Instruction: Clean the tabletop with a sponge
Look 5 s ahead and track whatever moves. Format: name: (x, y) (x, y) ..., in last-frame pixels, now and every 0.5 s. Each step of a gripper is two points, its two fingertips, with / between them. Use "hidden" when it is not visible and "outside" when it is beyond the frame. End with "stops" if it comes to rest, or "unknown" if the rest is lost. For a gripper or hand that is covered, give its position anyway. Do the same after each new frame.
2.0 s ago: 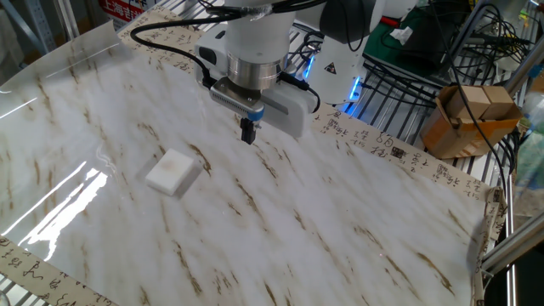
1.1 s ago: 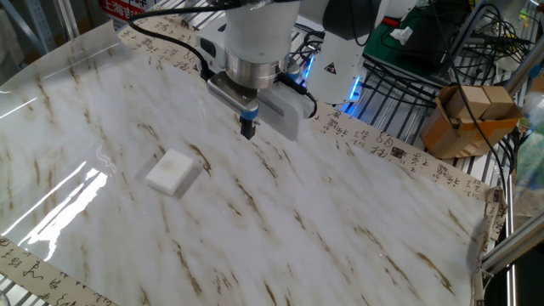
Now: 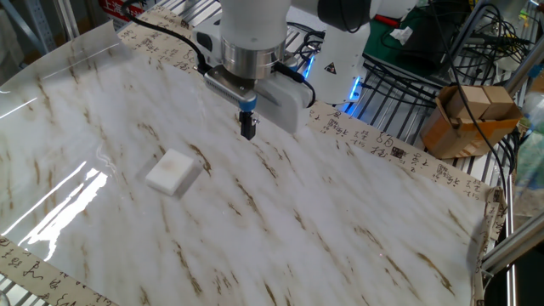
gripper: (247, 136)/(247, 136) (247, 136)/(247, 136) (247, 136)/(247, 136) (248, 136)/(248, 136) (248, 135)/(248, 135) (235, 148)/(235, 148) (216, 162)/(216, 162) (205, 173)/(205, 173) (206, 174)/(206, 174) (205, 174)/(205, 174) (194, 167)/(194, 167)

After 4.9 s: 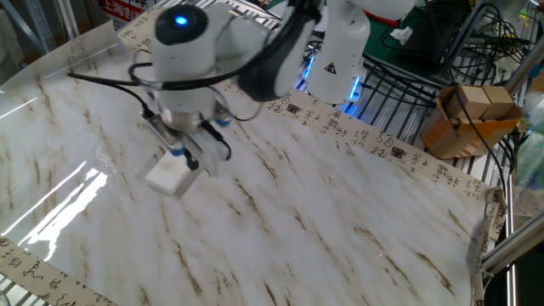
gripper: (194, 167)/(194, 167) (175, 162)/(175, 162) (160, 159)/(160, 159) (165, 156)/(165, 156) (169, 155)/(169, 155) stops

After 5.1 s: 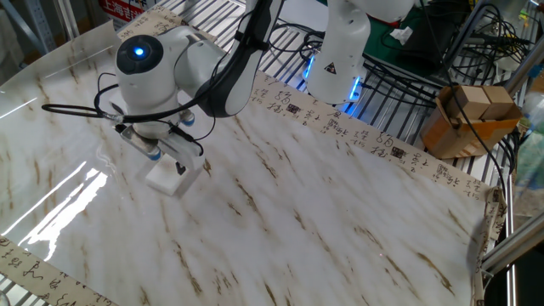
white sponge: (172, 172) (172, 172) (172, 172) (172, 172) (171, 172) (170, 172) (168, 173) (168, 173) (171, 175) (178, 180) (185, 185)
gripper: (169, 159)/(169, 159) (159, 154)/(176, 166) (155, 162)/(182, 182) (156, 166)/(183, 186) (157, 166)/(183, 185) (157, 166)/(183, 185) (157, 166)/(183, 185) (157, 166)/(183, 185) (169, 175)/(171, 177) (178, 181)/(180, 183) (187, 185)/(189, 187)

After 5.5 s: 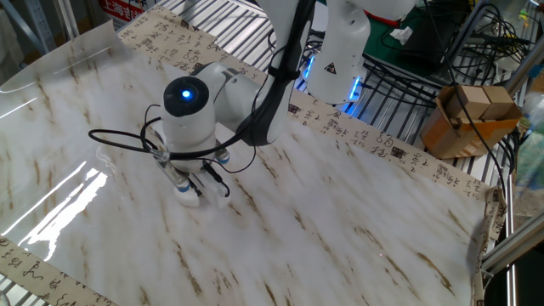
white sponge: (193, 190) (197, 193) (198, 193) (199, 194) (199, 194) (205, 193) (210, 195) (212, 198) (218, 205) (225, 211) (230, 212)
gripper: (195, 189)/(197, 192) (198, 192)/(200, 195) (200, 194)/(202, 196) (200, 194)/(202, 196) (200, 194)/(202, 196) (205, 193)/(208, 195) (212, 196)/(214, 198) (214, 199)/(216, 201) (220, 204)/(222, 207) (227, 211)/(229, 213) (233, 213)/(235, 215)

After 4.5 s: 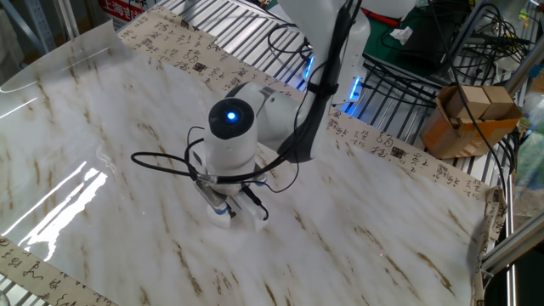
white sponge: (225, 211) (230, 212) (230, 212) (236, 216) (244, 220) (247, 222) (248, 224) (249, 225) (258, 230) (260, 228) (254, 223)
gripper: (227, 211)/(229, 213) (233, 213)/(235, 215) (232, 212)/(234, 215) (237, 215)/(239, 218) (248, 220)/(249, 222) (251, 222)/(252, 224) (253, 224)/(255, 227) (255, 227)/(257, 229) (263, 229)/(265, 232) (265, 226)/(267, 229) (260, 223)/(261, 225)

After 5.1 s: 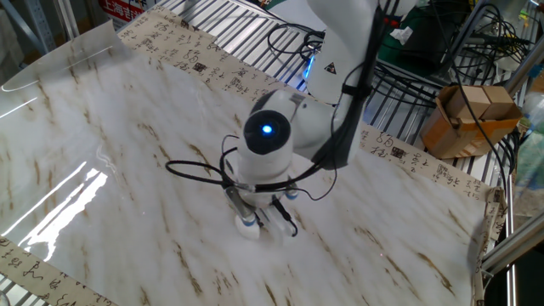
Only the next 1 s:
white sponge: (252, 222) (237, 213) (222, 203)
gripper: (258, 222)/(260, 224) (239, 210)/(241, 212) (224, 202)/(226, 204)

